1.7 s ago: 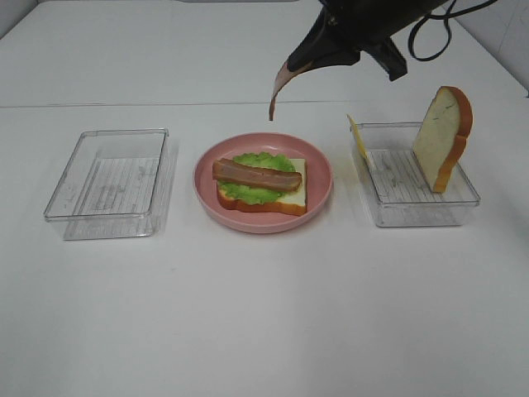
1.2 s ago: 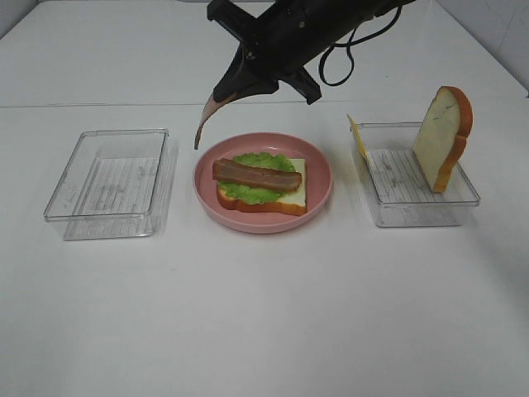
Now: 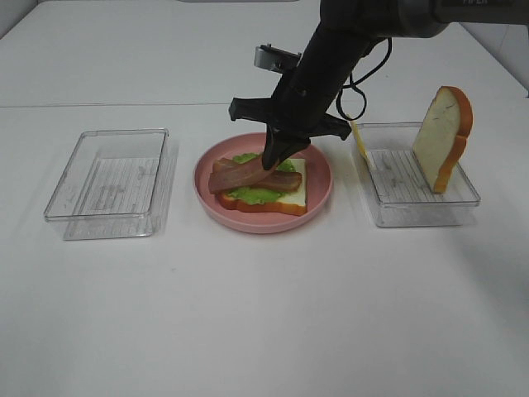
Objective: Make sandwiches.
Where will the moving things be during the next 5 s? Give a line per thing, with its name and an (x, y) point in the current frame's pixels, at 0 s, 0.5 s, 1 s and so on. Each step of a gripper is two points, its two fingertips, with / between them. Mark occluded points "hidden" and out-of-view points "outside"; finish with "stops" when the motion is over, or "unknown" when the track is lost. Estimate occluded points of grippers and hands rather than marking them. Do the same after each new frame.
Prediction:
bacon strip: (245, 175) (252, 175) (259, 176) (264, 176) stops
black robot gripper: (265, 168)/(269, 166) (258, 148)/(285, 149) (251, 128)/(301, 132) (251, 103)/(319, 107) (283, 67)/(351, 67) (314, 87)/(381, 90) (318, 118)/(382, 120) (320, 127)/(383, 127) (324, 139)/(377, 140) (337, 141)/(369, 141) (352, 141)/(360, 139)

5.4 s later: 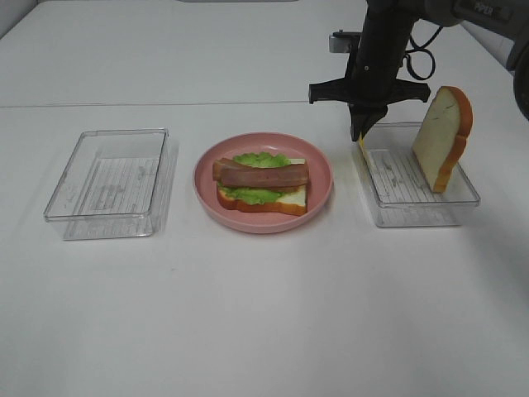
yellow cheese slice: (362, 141) (363, 123) (331, 73) (324, 91) (269, 97) (235, 126) (238, 155) (249, 168) (256, 179) stops
black robot gripper: (354, 141)/(361, 139) (358, 112)/(365, 109) (334, 63)/(342, 59) (325, 81)/(335, 77) (271, 88)/(279, 88) (238, 116)/(246, 119) (238, 142)/(248, 146) (243, 149)/(267, 158) (261, 139)/(304, 150) (317, 98)/(384, 103) (400, 64)/(482, 62)

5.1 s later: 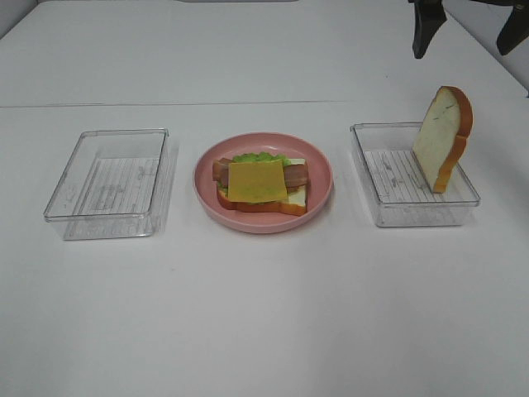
white bread slice: (443, 139) (443, 139) (443, 139) (443, 140) (442, 140) (430, 126) (394, 84) (329, 76) (246, 91) (242, 130) (246, 146)
black robot gripper: (418, 58)/(503, 54) (419, 85)/(495, 89) (421, 108)/(487, 117) (428, 118)/(478, 121) (435, 128)/(470, 124) (429, 119)/(455, 113) (398, 73)/(427, 74) (335, 65)/(365, 71) (251, 83)/(279, 93) (248, 122)/(274, 131) (250, 137)/(276, 146)

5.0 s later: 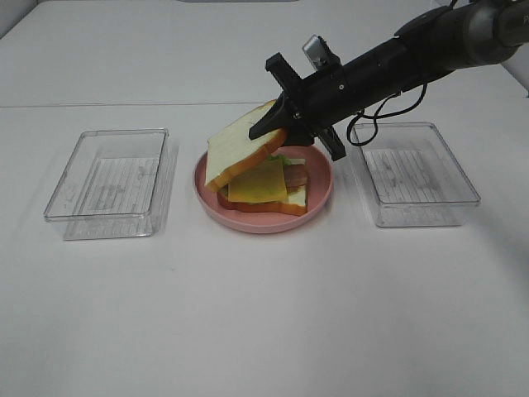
white bread slice: (246, 146) (252, 150) (250, 154) (260, 160) (264, 165) stops
black robot gripper: (250, 137)/(276, 146) (257, 142)/(283, 149) (256, 146)/(282, 154) (268, 144)/(307, 166) (321, 122)/(378, 129) (395, 110)/(463, 115) (439, 103)/(514, 106) outside outside outside outside

